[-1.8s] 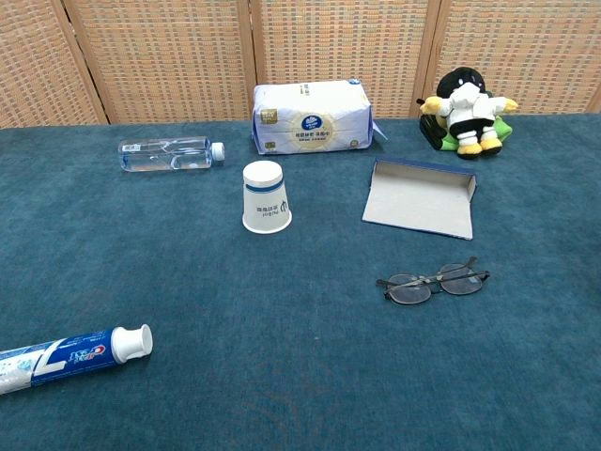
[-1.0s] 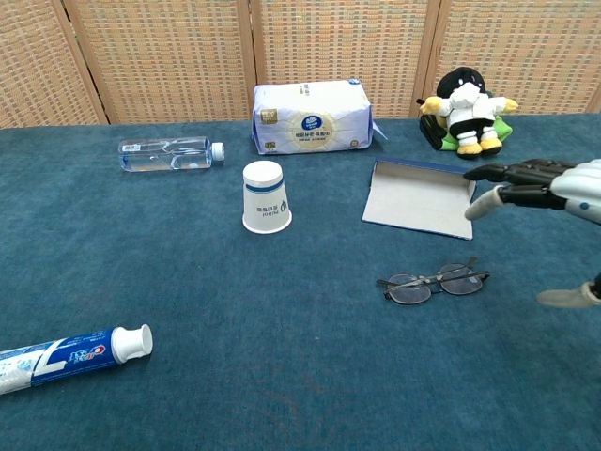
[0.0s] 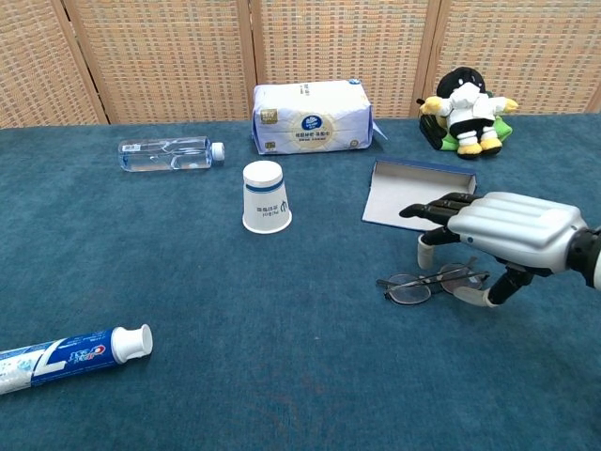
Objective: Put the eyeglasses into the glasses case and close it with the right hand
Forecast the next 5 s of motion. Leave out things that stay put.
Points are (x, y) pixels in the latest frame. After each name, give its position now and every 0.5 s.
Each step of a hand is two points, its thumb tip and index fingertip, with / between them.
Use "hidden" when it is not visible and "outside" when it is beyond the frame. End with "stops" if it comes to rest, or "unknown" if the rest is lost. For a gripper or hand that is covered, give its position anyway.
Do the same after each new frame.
dark-framed eyeglasses: (434, 283) (434, 283) (433, 282) (424, 260) (411, 205) (418, 170) (419, 179) (415, 186) (418, 194) stops
right robot hand: (455, 292)/(424, 266) (446, 287)/(437, 273) (442, 285)/(440, 274) (427, 262)/(430, 252) (408, 204)/(412, 195) (411, 168)/(417, 161) (415, 179)/(419, 170) (419, 189)/(413, 178) (410, 195)/(393, 132) (422, 183)/(398, 131) (418, 153)/(391, 123)

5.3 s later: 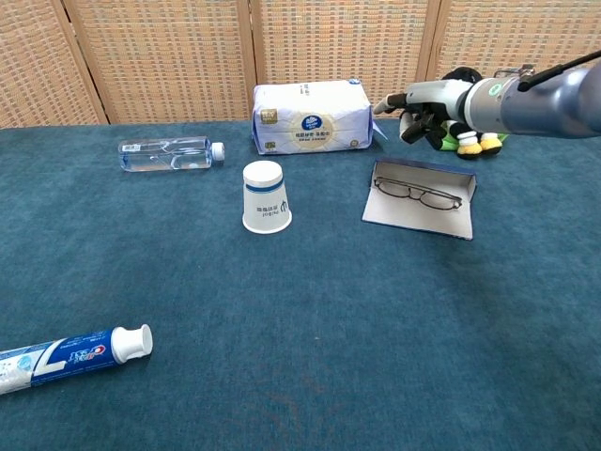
dark-framed eyeglasses: (418, 194) (419, 195) (441, 219) (478, 247) (488, 255) (488, 255) (488, 255) (488, 255) (488, 255) (488, 254) (485, 238)
blue glasses case: (420, 197) (424, 201) (449, 226) (485, 256) (495, 264) (495, 264) (495, 264) (495, 264) (495, 264) (493, 261) (488, 239)
right robot hand: (404, 119)/(376, 111) (403, 150)/(378, 153) (423, 164)/(394, 181) (470, 176)/(434, 200) (510, 204)/(460, 162) (529, 263)/(468, 185) (520, 300)/(459, 232) (504, 313)/(445, 259) (501, 316)/(444, 269) (498, 314)/(444, 272) (490, 276)/(450, 248)

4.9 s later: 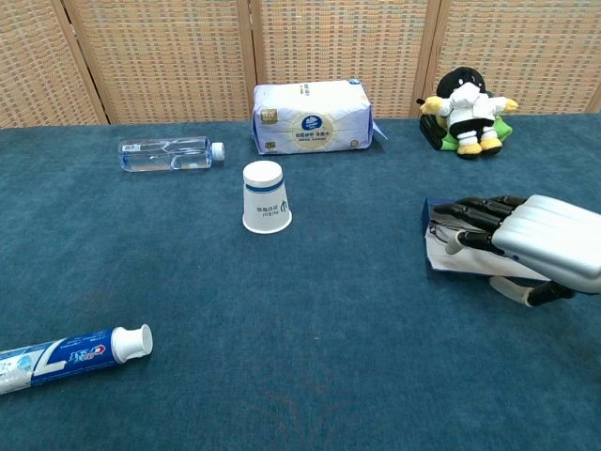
dark-framed eyeglasses: (485, 238) (485, 238) (487, 245) (495, 248) (510, 265) (506, 271) (499, 272) hidden hidden hidden hidden
blue glasses case: (489, 241) (485, 231) (486, 240) (496, 242) (514, 261) (509, 270) (497, 269) (491, 269) stops
right robot hand: (491, 281)/(450, 252) (486, 257)/(452, 232) (488, 259)/(469, 234) (511, 250)/(492, 227) (542, 263)/(521, 243) (532, 272)/(506, 253) (513, 266)/(485, 249) (503, 267)/(462, 237) (518, 259)/(446, 197) (561, 264)/(464, 190) (572, 294)/(464, 233)

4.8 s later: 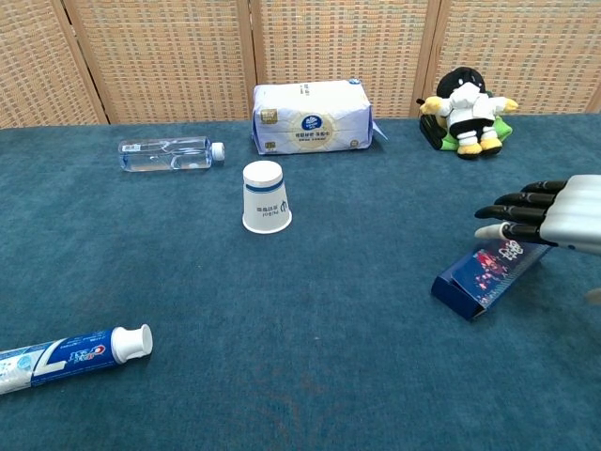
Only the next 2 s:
right robot hand: (586, 297)/(476, 234) (552, 290)/(447, 232) (537, 293)/(432, 244) (504, 286)/(452, 256) (509, 288)/(457, 259)

